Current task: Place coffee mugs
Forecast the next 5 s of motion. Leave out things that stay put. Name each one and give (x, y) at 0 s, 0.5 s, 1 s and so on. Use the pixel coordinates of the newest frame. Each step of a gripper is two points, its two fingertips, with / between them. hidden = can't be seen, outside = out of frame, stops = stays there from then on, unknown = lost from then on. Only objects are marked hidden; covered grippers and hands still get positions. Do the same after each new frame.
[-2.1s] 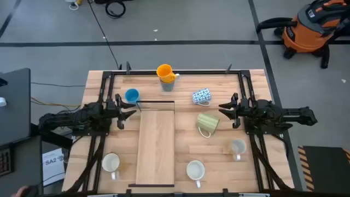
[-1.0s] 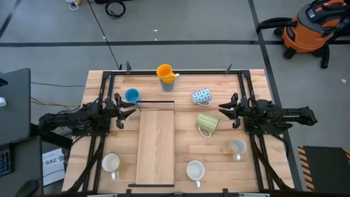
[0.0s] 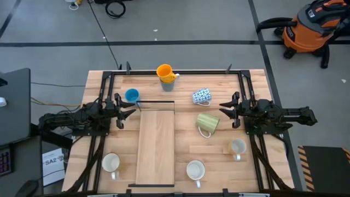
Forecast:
robot's right gripper: (219, 108)/(219, 104) (224, 105)/(223, 102) (224, 101)/(224, 94) (225, 96)/(226, 88) (218, 89)/(225, 83) (212, 92)/(218, 87) (209, 94)/(214, 89) (203, 99)/(207, 94) (201, 101)/(205, 97) (201, 99)/(202, 97) (198, 94)/(198, 94)

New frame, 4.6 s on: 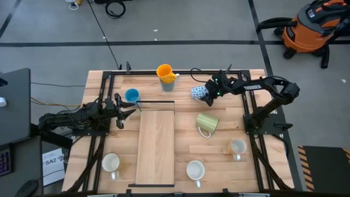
blue and white patterned mug: (201, 93) (200, 91) (200, 89) (202, 89) (199, 94) (191, 107) (179, 121) (172, 127) (177, 126) (185, 123) (187, 123)
robot's left gripper: (136, 105)/(136, 110) (136, 105)/(136, 110) (136, 105)/(136, 110) (136, 105)/(136, 110) (136, 105)/(136, 110) (135, 104)/(135, 109) (133, 107)/(133, 112) (134, 111)/(133, 117) (139, 113)/(139, 119) stops
robot's right gripper: (201, 98)/(202, 97) (198, 94)/(198, 94) (199, 93)/(199, 92) (201, 94)/(201, 94) (200, 97)/(200, 97) (195, 114)/(195, 114) (181, 129)/(181, 129) (175, 133)/(175, 132) (187, 130)/(187, 130) (190, 129)/(190, 128) (190, 131)/(190, 130)

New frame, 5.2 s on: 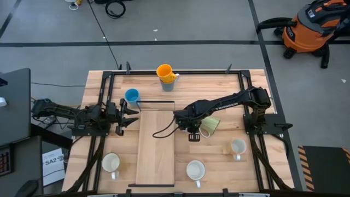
robot's left gripper: (139, 113)/(139, 118) (139, 113)/(139, 118) (139, 113)/(139, 118) (139, 113)/(139, 118) (139, 111)/(138, 117) (156, 112)/(155, 118) (183, 119)/(183, 125) (189, 126)/(188, 132) (188, 126)/(188, 132) (186, 127)/(186, 133) (186, 129)/(186, 131)
robot's right gripper: (191, 131)/(191, 130) (190, 132)/(190, 130) (189, 133)/(189, 129) (186, 131)/(186, 127) (193, 123)/(192, 119) (206, 115)/(206, 110) (210, 112)/(210, 108) stops

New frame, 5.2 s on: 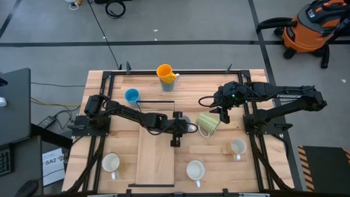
blue and white patterned mug: (185, 124) (179, 121) (176, 119) hidden hidden hidden hidden hidden hidden (148, 114) hidden
robot's left gripper: (186, 130)/(186, 131) (185, 129)/(185, 130) (165, 124)/(165, 125) (150, 124)/(150, 125) (150, 122)/(150, 123) (150, 120)/(150, 122) (150, 117)/(150, 122) (150, 116)/(150, 122) (152, 114)/(152, 120) (160, 114)/(160, 121) (161, 119)/(161, 126)
robot's right gripper: (209, 112)/(209, 108) (209, 112)/(209, 108) (209, 112)/(209, 108) (209, 112)/(209, 108) (209, 112)/(209, 108) (209, 112)/(209, 108) (209, 112)/(209, 108) (209, 112)/(209, 108) (209, 112)/(209, 108) (211, 120)/(211, 117) (225, 141)/(226, 138)

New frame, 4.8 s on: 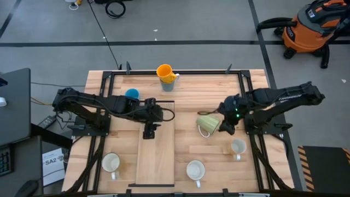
robot's left gripper: (161, 118)/(161, 125) (161, 120)/(161, 127) (162, 120)/(162, 127) (162, 120)/(162, 127) (162, 120)/(162, 127) (162, 120)/(162, 127) (162, 120)/(162, 127) (156, 118)/(156, 125) (139, 116)/(139, 124) (136, 121)/(137, 128) (138, 122)/(138, 129)
robot's right gripper: (219, 132)/(220, 130) (231, 146)/(234, 143) (232, 147)/(235, 144) (230, 149)/(233, 146) (230, 149)/(232, 147) (231, 149)/(231, 148) (224, 152)/(225, 152) (210, 137)/(210, 137) (184, 123)/(184, 123) (173, 122)/(173, 121) (172, 121)/(172, 120)

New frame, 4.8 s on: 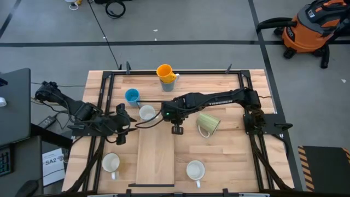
robot's left gripper: (137, 122)/(138, 129) (138, 122)/(138, 129) (138, 122)/(138, 129) (138, 122)/(138, 129) (138, 122)/(138, 129) (138, 122)/(138, 129) (138, 122)/(138, 129) (138, 122)/(138, 129) (138, 122)/(138, 129) (139, 127)/(139, 133) (125, 148)/(126, 153)
robot's right gripper: (172, 121)/(173, 120) (171, 121)/(171, 120) (170, 121)/(170, 120) (167, 121)/(167, 120) (166, 121)/(167, 118) (165, 121)/(166, 117) (165, 119)/(165, 115) (173, 112)/(173, 108) (192, 114)/(192, 109) (204, 117)/(204, 113) (205, 117)/(205, 113)

